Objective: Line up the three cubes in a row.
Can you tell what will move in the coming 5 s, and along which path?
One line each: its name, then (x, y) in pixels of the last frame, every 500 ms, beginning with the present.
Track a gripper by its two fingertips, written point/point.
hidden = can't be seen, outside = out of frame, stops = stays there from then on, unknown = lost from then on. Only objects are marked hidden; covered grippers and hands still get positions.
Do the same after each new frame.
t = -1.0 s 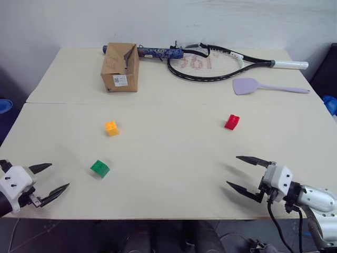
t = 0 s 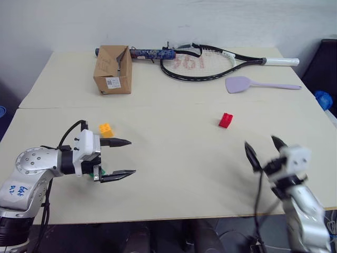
red toy brick: (226, 120) (224, 119) (223, 119) (223, 116) (210, 136) (198, 157) (192, 167) (193, 167) (194, 167) (196, 167) (198, 167)
green toy brick: (96, 172) (94, 173) (93, 173) (94, 173) (94, 172) (95, 172) (95, 172) (96, 171) (97, 170) (109, 166) (146, 155)
yellow toy brick: (106, 131) (104, 131) (103, 131) (103, 131) (104, 131) (105, 130) (106, 130) (108, 130) (109, 129) (112, 128) (115, 127)
left gripper: (132, 143)/(136, 171) (135, 141)/(141, 169) (135, 141)/(142, 169) (134, 141)/(142, 168) (127, 143)/(135, 170) (119, 145)/(128, 171) (75, 145)/(90, 166) (51, 158)/(68, 173) (75, 166)/(90, 180) (107, 162)/(117, 170) (146, 149)/(150, 162)
right gripper: (245, 141)/(272, 135) (228, 116)/(249, 115) (222, 117)/(238, 117) (217, 113)/(230, 115) (205, 138)/(211, 128) (192, 162)/(192, 141) (199, 168)/(199, 139) (213, 169)/(218, 140) (203, 176)/(207, 143) (204, 181)/(207, 149) (217, 183)/(223, 154)

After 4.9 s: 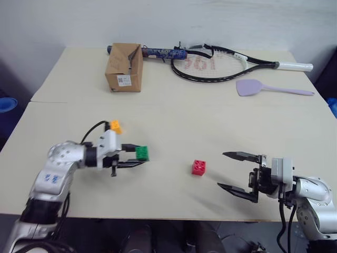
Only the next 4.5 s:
green toy brick: (142, 153) (160, 162) (160, 164) (164, 164) (164, 164) (165, 164) (165, 164) (163, 164) stops
yellow toy brick: (115, 127) (111, 128) (108, 129) (112, 128) (112, 128) (113, 128) (116, 126) (120, 121) (127, 152) (128, 162)
left gripper: (142, 147)/(147, 161) (161, 155)/(162, 169) (142, 158)/(144, 178) (66, 164)/(85, 173) (81, 129)/(104, 130) (100, 124)/(118, 122) (110, 121)/(121, 120) (115, 113)/(123, 118) (130, 144)/(130, 154) (133, 155)/(131, 168)
right gripper: (217, 183)/(222, 153) (218, 183)/(227, 155) (215, 180)/(223, 152) (206, 168)/(216, 140) (203, 168)/(213, 141) (204, 175)/(212, 147) (202, 171)/(211, 144) (200, 168)/(209, 140) (208, 168)/(217, 141) (210, 169)/(220, 142)

